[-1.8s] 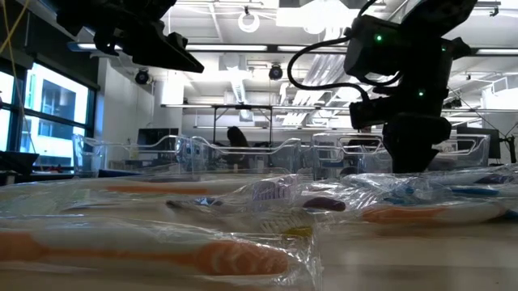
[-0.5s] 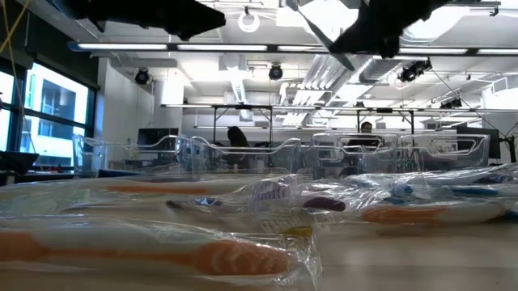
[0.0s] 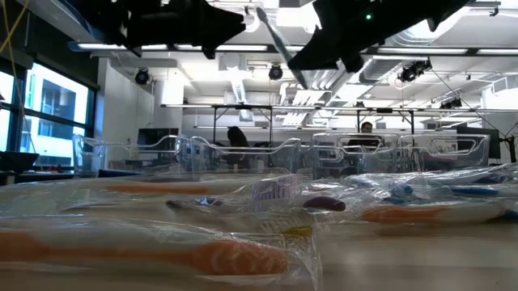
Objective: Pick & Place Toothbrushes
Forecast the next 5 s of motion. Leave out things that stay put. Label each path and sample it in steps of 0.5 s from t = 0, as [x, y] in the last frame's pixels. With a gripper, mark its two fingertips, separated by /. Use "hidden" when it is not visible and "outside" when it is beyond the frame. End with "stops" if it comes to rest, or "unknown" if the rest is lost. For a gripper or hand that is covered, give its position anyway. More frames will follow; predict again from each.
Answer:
wrapped green and white toothbrush: [282, 49] [271, 50] [272, 52] [273, 53] [273, 53] [273, 53] [274, 53] [267, 63] [261, 72] [251, 95] [241, 118]
robot's left gripper: [243, 27]/[241, 19] [248, 31]/[247, 23] [259, 31]/[257, 22] [265, 26]/[265, 18] [266, 32]/[265, 24] [266, 28]/[265, 27] [265, 33]/[265, 33] [265, 35]/[265, 35] [256, 51]/[256, 51] [244, 74]/[244, 74] [242, 115]/[242, 114]
robot's right gripper: [290, 66]/[291, 66] [278, 67]/[278, 68] [278, 69]/[278, 69] [279, 72]/[280, 73] [279, 68]/[280, 69] [279, 69]/[280, 69] [280, 72]/[281, 72] [280, 66]/[286, 70] [317, 54]/[325, 61] [354, 94]/[354, 94] [355, 99]/[355, 99]

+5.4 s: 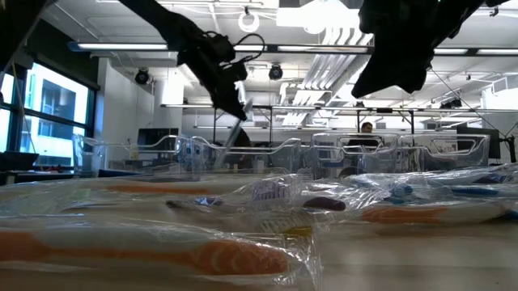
wrapped green and white toothbrush: [233, 136] [231, 147] [231, 156] hidden hidden hidden hidden hidden hidden hidden hidden
robot's left gripper: [243, 118]/[243, 118] [242, 121]/[242, 121] [249, 136]/[250, 136] [252, 135]/[254, 133] [255, 130]/[255, 129] [260, 113]/[260, 113] [258, 127]/[258, 127] [231, 103]/[231, 103] [220, 36]/[220, 36] [218, 21]/[218, 21] [218, 22]/[218, 22]

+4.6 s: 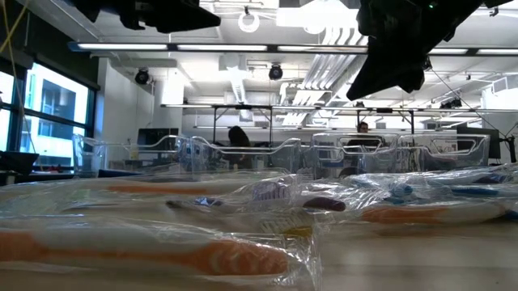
robot's right gripper: [350, 97]/[350, 97] [345, 91]/[345, 91] [345, 91]/[345, 91] [330, 73]/[330, 73] [353, 61]/[353, 61] [385, 76]/[385, 76] [380, 80]/[386, 86] [376, 77]/[385, 89] [357, 60]/[368, 75] [371, 122]/[386, 132] [378, 150]/[394, 157]

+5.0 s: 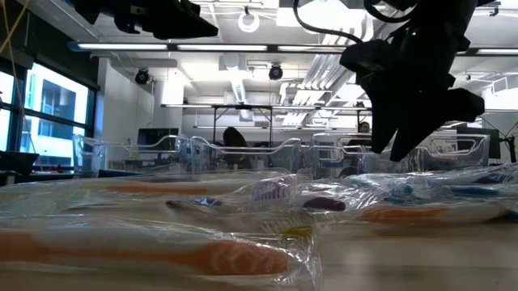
wrapped purple and white toothbrush: [444, 179] [444, 179] [444, 179] [444, 179] [444, 179] [444, 179] [444, 179] [444, 178] [434, 144] [424, 111] [407, 79]
wrapped blue toothbrush: [416, 192] [416, 192] [416, 192] [416, 192] [416, 192] [416, 192] [416, 192] [416, 192] [408, 190] [401, 189] [395, 188]
robot's right gripper: [378, 150]/[394, 157] [383, 168]/[400, 173] [376, 166]/[393, 171] [387, 169]/[403, 174] [403, 172]/[417, 177] [396, 169]/[412, 176] [392, 168]/[410, 175] [393, 187]/[412, 192] [396, 191]/[400, 192] [400, 160]/[401, 161] [385, 81]/[385, 82]

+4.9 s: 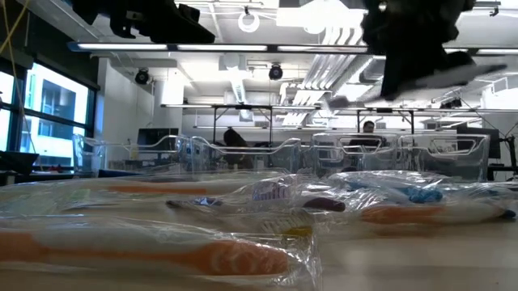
wrapped purple and white toothbrush: [417, 84] [367, 57] [318, 29] [288, 38] [274, 38] [271, 32] [270, 29] [270, 29] [270, 29] [270, 29] [271, 35]
robot's left gripper: [211, 39]/[211, 39] [229, 8]/[229, 8] [236, 42]/[236, 42] [245, 44]/[245, 44] [244, 24]/[244, 24] [245, 20]/[244, 15] [248, 9]/outside [253, 3]/outside [260, 12]/[262, 0] [265, 5]/outside [265, 4]/[265, 3]
robot's right gripper: [387, 96]/[388, 97] [354, 46]/[354, 47] [307, 25]/[308, 26] [279, 35]/[279, 36] [266, 30]/[266, 31] [264, 23]/[264, 24] stops

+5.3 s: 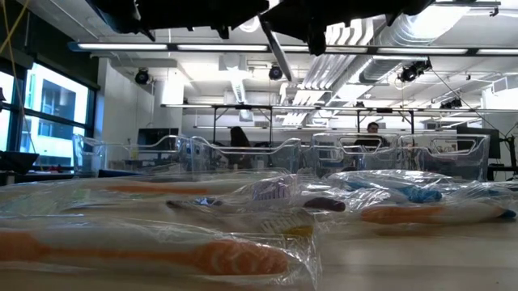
wrapped purple and white toothbrush: [272, 39] [250, 56] [197, 82] [157, 107] hidden hidden hidden hidden hidden hidden hidden
robot's left gripper: [266, 5]/[266, 4] [252, 33]/[252, 33] [203, 70]/[203, 70] [164, 94]/[164, 94] [152, 127]/[152, 127] [148, 129]/[149, 130] [148, 129]/[150, 130] [144, 130]/[146, 131] [167, 112]/[169, 113] [187, 98]/[186, 100] [195, 67]/[191, 67]
robot's right gripper: [263, 18]/[265, 24] [300, 24]/[302, 40] [316, 64]/[317, 74] [300, 119]/[301, 123] [296, 119]/[297, 120] [289, 112]/[289, 113] [289, 113]/[289, 114] [288, 112]/[289, 113] [288, 112]/[288, 113] [279, 105]/[279, 106] [279, 106]/[279, 107]

